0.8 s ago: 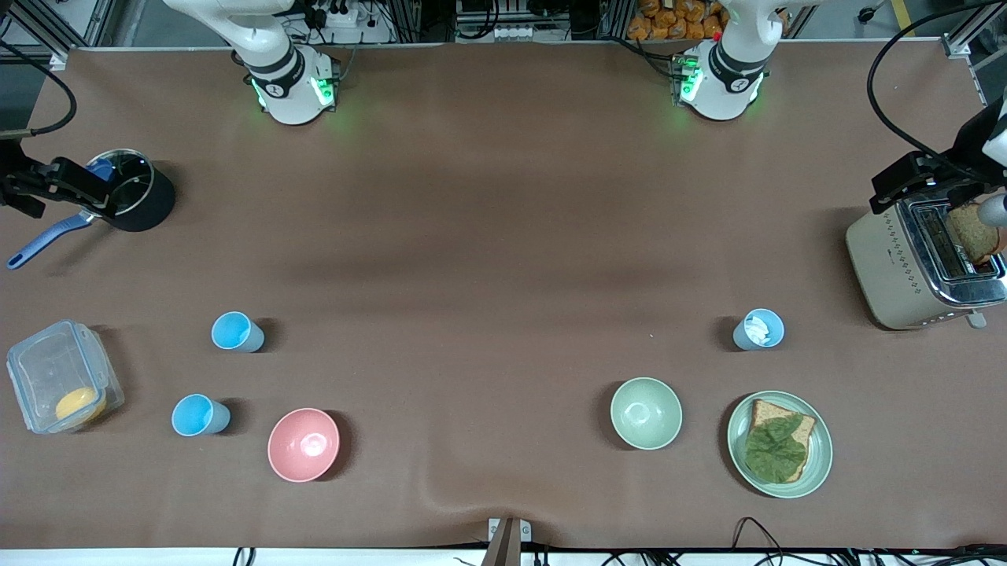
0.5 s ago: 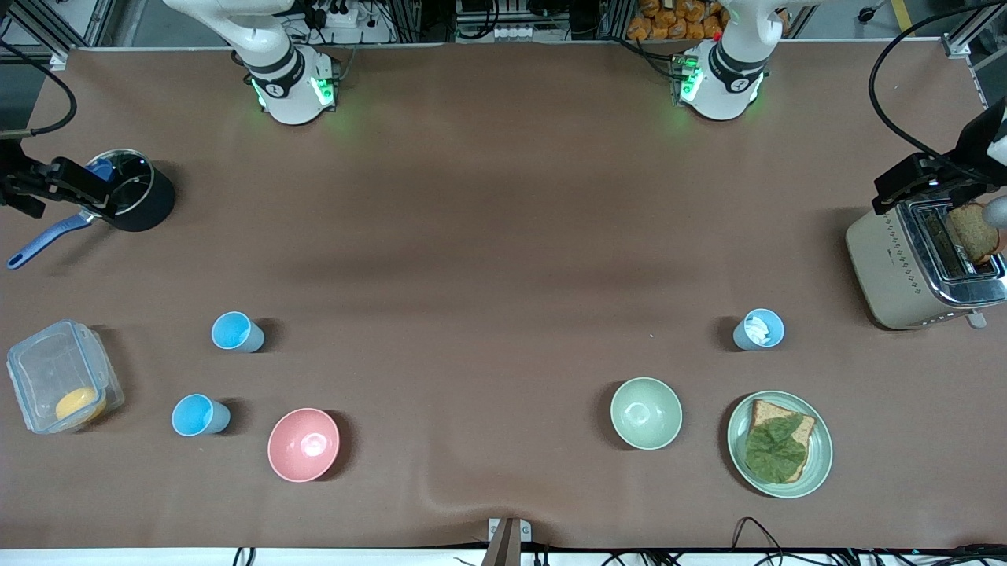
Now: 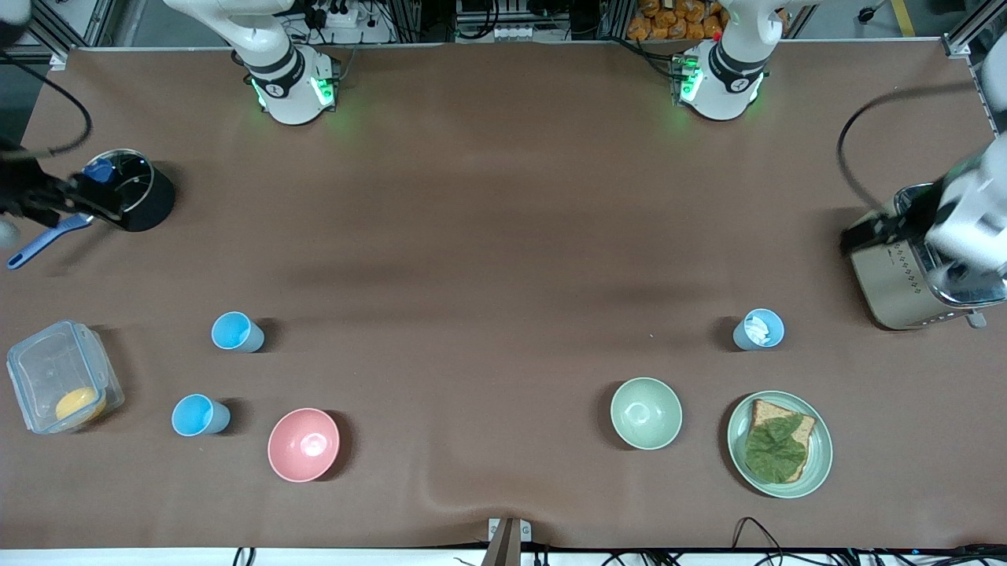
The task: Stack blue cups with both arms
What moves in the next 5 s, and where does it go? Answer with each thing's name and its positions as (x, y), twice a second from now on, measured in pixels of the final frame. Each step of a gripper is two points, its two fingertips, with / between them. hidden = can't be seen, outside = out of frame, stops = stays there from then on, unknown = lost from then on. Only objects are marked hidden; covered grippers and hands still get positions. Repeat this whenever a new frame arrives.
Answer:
blue cup with white contents: (758, 330) (758, 330) (758, 330) (758, 330) (732, 326) (612, 285) (517, 257) (485, 253) stops
empty blue cup: (238, 332) (238, 332) (238, 332) (238, 332) (238, 332) (238, 332) (238, 332) (238, 332) (240, 325) (276, 311) (334, 294)
robot's left gripper: (847, 249)/(907, 239) (794, 304)/(840, 294) (767, 321)/(807, 312) (763, 323)/(786, 318) (754, 323)/(755, 323) (632, 283)/(633, 282) (515, 241)/(516, 240) (496, 244)/(497, 244) (489, 257)/(510, 251) (530, 277)/(577, 263) (649, 271)/(704, 257)
robot's right gripper: (60, 222)/(125, 223) (131, 274)/(186, 274) (146, 278)/(200, 277) (158, 281)/(209, 282) (153, 289)/(200, 293) (172, 310)/(217, 313) (189, 317)/(231, 321) (193, 319)/(233, 324) (214, 319)/(236, 321) (226, 322)/(230, 322) (249, 311)/(252, 312)

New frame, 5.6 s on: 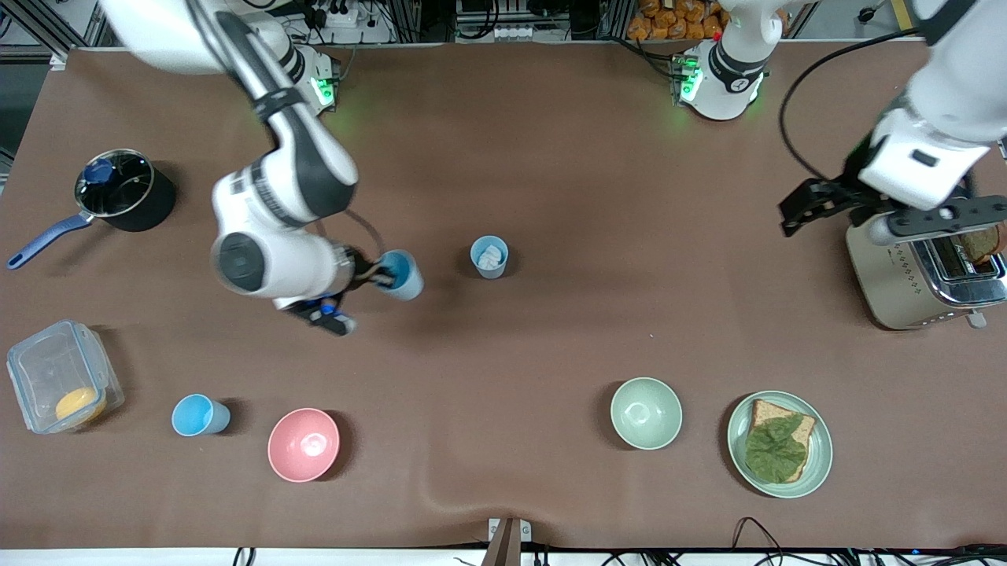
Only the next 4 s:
empty blue cup: (400, 275) (476, 231) (488, 240) (491, 242) (488, 249) stops
robot's left gripper: (789, 231)/(851, 222) (831, 227)/(894, 219) (828, 225)/(891, 218) (824, 224)/(887, 217) (823, 225)/(886, 218) (822, 225)/(885, 218) (824, 225)/(887, 217) (824, 224)/(887, 214) (835, 214)/(899, 204)
robot's right gripper: (387, 268)/(390, 269) (463, 221)/(467, 223) (472, 233)/(475, 235) (475, 232)/(478, 234) (471, 235)/(480, 241) (421, 229)/(460, 250) (253, 256)/(304, 271) (127, 230)/(191, 232) (61, 207)/(133, 203)

